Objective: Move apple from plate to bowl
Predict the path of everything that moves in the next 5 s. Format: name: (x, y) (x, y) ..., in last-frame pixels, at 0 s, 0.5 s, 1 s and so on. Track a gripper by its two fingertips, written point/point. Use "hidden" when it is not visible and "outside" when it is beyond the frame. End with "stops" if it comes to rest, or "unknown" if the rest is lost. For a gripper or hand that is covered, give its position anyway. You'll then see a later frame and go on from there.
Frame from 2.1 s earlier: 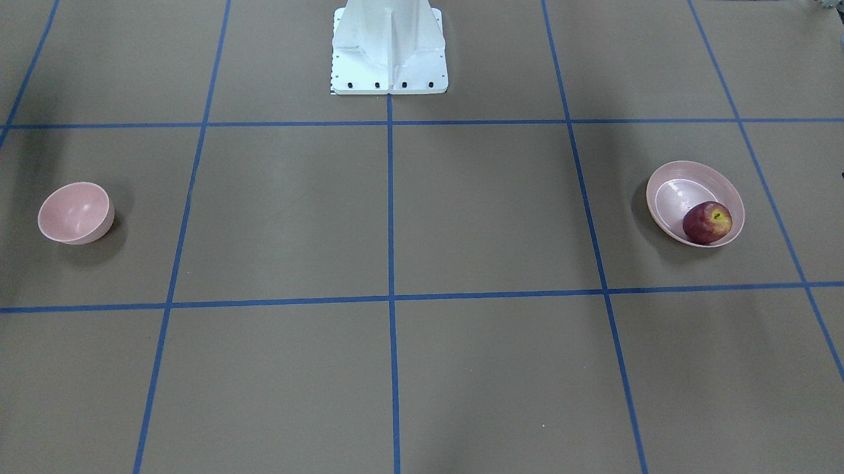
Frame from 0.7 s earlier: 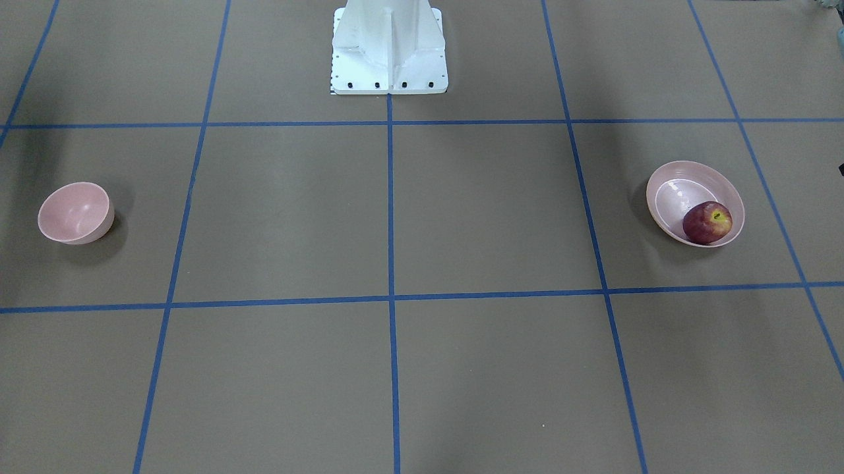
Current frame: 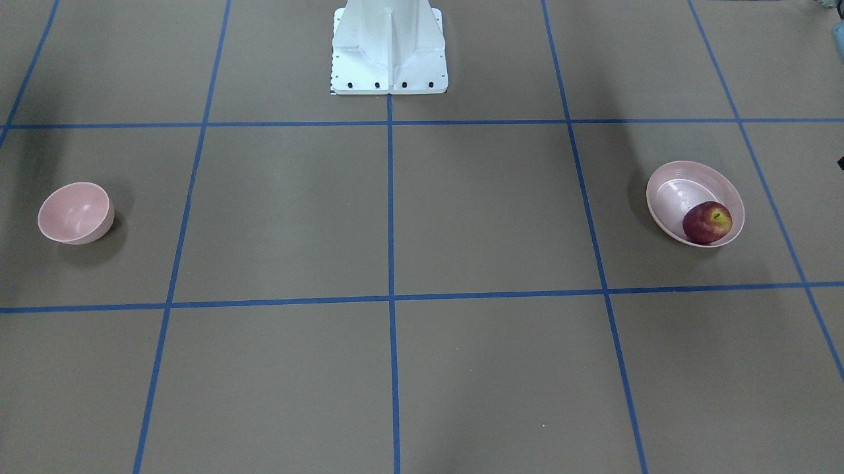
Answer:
small pink bowl: (75, 213) (75, 213) (75, 213) (75, 213) (75, 213) (86, 213) (98, 212) (142, 216) (239, 228) (335, 239) (395, 245)
robot's left gripper: outside/(843, 168) outside/(841, 171) outside/(824, 177) stops
robot's right gripper: outside outside (13, 211)/outside (50, 214)/(0, 223) (66, 213)/(21, 222) (61, 218)/(50, 220) (65, 212)/(63, 212) (126, 225)/(124, 225) (280, 237)/(279, 237) (368, 246)/(366, 245) (365, 239)/(363, 239)

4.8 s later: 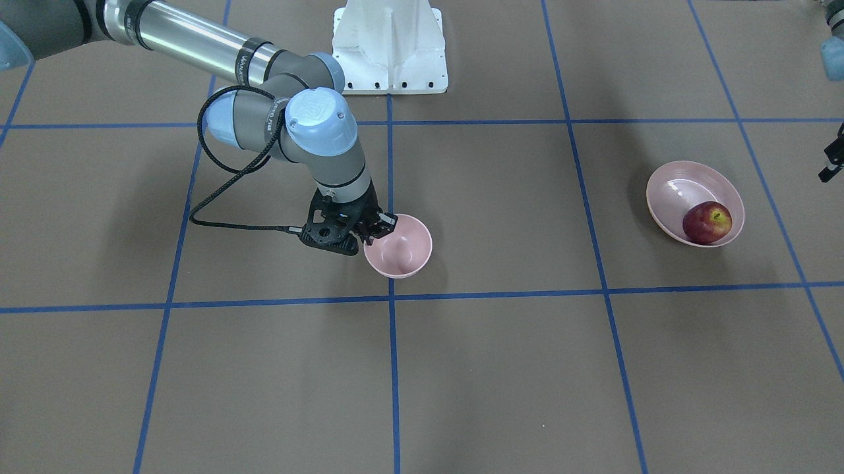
red apple: (707, 222) (707, 222) (707, 222) (707, 222) (707, 222) (710, 222) (691, 217) (665, 210) (639, 203) (509, 206) (419, 224)
robot's left gripper: outside/(824, 180) outside/(824, 181) outside/(802, 196) (768, 223)/(725, 216) (745, 221)/(701, 215) (738, 222)/(696, 216) (728, 222)/(686, 216) (713, 217)/(679, 210) (678, 199)/(643, 195) (520, 192)/(481, 195) (410, 225)/(367, 230)
robot's right gripper: (370, 242)/(368, 242) (359, 237)/(356, 236) (360, 232)/(322, 224) (235, 214)/(188, 210) (162, 205)/(112, 206) (133, 204)/(82, 205) (128, 205)/(77, 206) (126, 205)/(75, 206) (115, 206)/(64, 206) (67, 200)/(13, 204) outside

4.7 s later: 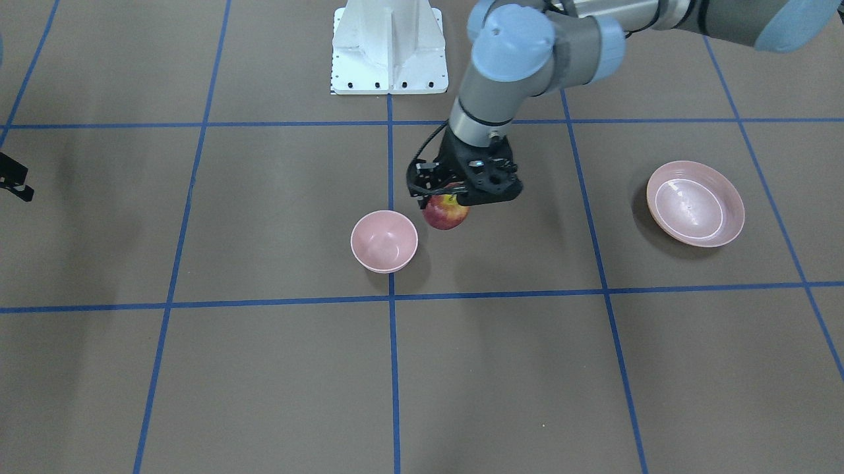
red apple: (446, 208) (404, 233) (377, 249) (380, 245) stops
robot's left gripper: (466, 199)/(425, 204) (398, 236)/(356, 242) (397, 240)/(356, 246) (398, 234)/(358, 241) (403, 233)/(363, 240) (410, 224)/(364, 232) (492, 183)/(444, 185) (687, 165)/(634, 157) (826, 181)/(770, 168) outside/(813, 168) outside/(817, 166)
robot's right gripper: (31, 197)/outside outside outside outside outside outside outside outside outside stops

